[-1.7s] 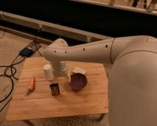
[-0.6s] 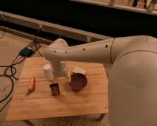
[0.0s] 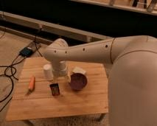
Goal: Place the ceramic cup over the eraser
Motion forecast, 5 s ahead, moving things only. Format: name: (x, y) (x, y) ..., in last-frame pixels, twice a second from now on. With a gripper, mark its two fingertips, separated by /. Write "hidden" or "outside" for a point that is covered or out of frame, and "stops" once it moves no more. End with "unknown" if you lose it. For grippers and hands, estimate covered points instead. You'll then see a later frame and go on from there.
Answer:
robot's right gripper: (55, 83)/(71, 81) (55, 83)/(71, 81) (55, 83)/(71, 81) (56, 80)/(71, 78) (55, 73)/(68, 71) (50, 71)/(63, 68) (45, 70)/(58, 66) (41, 71)/(53, 67) (40, 70)/(52, 65) (40, 70)/(52, 65) (41, 72)/(53, 67)

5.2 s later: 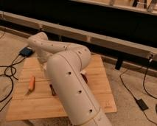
white ceramic cup: (49, 72) (50, 72) (49, 73) (50, 71) (50, 69) (51, 70) (52, 74) (52, 77) (52, 81) (53, 83) (54, 85)
robot's right gripper: (43, 72)/(53, 67) (47, 70)/(50, 69) (48, 70)/(49, 69) (48, 68)/(49, 67) (48, 65)/(49, 64) (49, 67)/(50, 66) (50, 71)/(51, 70) (51, 73)/(52, 73) (51, 77)/(52, 76) (51, 78)/(52, 78) (53, 80)/(54, 80)

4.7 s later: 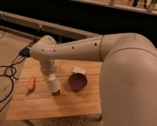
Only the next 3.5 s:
white ceramic cup: (53, 84) (54, 86) (55, 87) (55, 89) (55, 90) stops
robot's right gripper: (52, 79)/(53, 79) (53, 81)/(54, 81) (53, 83)/(54, 83) (51, 86)/(58, 82) (46, 91)/(61, 81) (46, 91)/(61, 81) (46, 90)/(61, 80) (45, 87)/(61, 78)

